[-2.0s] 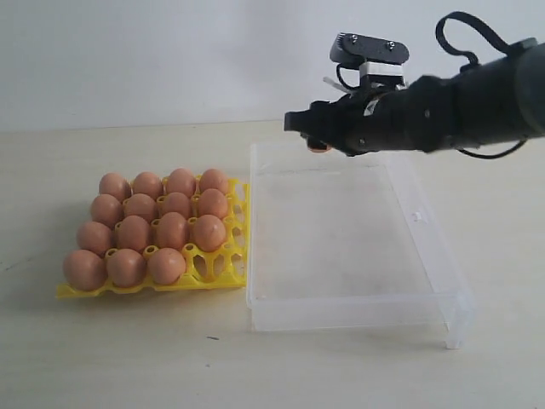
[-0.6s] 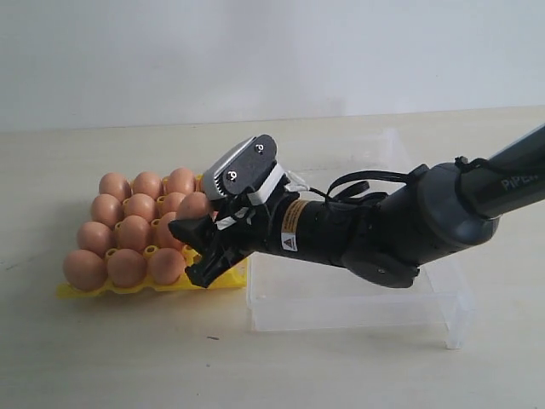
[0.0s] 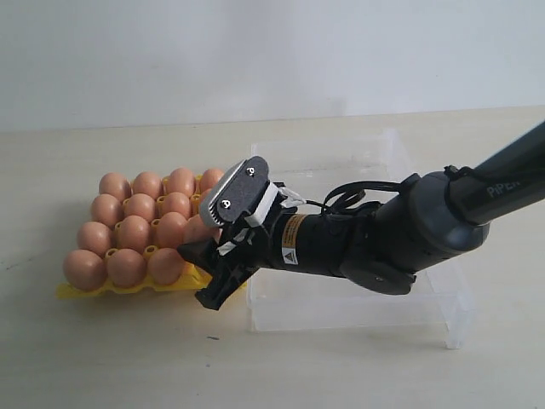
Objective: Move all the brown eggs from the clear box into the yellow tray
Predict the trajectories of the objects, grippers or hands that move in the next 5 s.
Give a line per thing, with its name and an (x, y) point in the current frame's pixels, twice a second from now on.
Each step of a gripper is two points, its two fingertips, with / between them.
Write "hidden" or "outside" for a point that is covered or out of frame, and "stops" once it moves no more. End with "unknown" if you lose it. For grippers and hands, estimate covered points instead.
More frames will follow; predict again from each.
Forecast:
brown egg: (202, 234) (203, 236) (206, 251) (209, 261) stops
robot's right gripper: (183, 251)/(208, 218) (184, 252)/(209, 219) (181, 251)/(208, 216) (212, 135)/(243, 115) (382, 72)/(382, 72) (447, 47)/(447, 47) (510, 181)/(510, 181) outside outside outside outside

